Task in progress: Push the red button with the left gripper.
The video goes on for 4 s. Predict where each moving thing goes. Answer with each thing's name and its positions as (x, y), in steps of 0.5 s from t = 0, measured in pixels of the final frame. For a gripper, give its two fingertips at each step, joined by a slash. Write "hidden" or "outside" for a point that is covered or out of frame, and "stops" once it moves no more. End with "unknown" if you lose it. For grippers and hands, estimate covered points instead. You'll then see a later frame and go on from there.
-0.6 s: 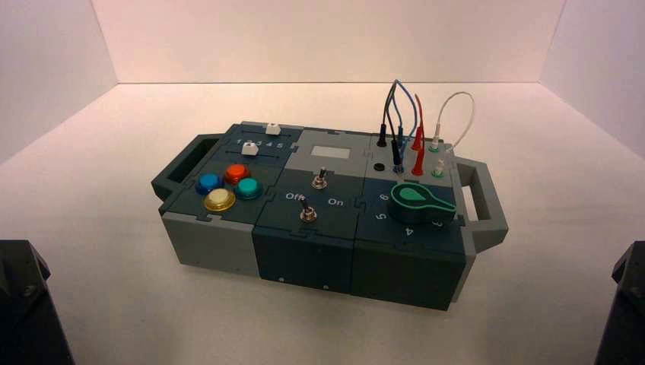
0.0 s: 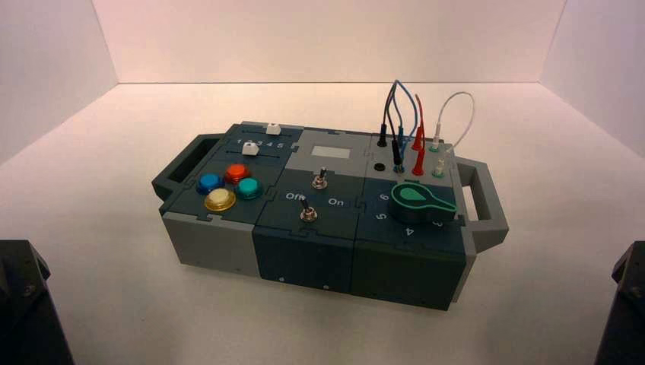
robot's left gripper: outside outside (156, 50)/(156, 50) (209, 108)/(209, 108) (233, 153)/(233, 153) (238, 164)/(238, 164) (241, 171)/(242, 171) (240, 153)/(240, 153) unknown
robot's right gripper: outside outside (416, 53)/(416, 53) (382, 57)/(383, 57) (392, 65)/(392, 65) (392, 62)/(392, 62) (392, 60)/(393, 60) (401, 51)/(402, 51) unknown

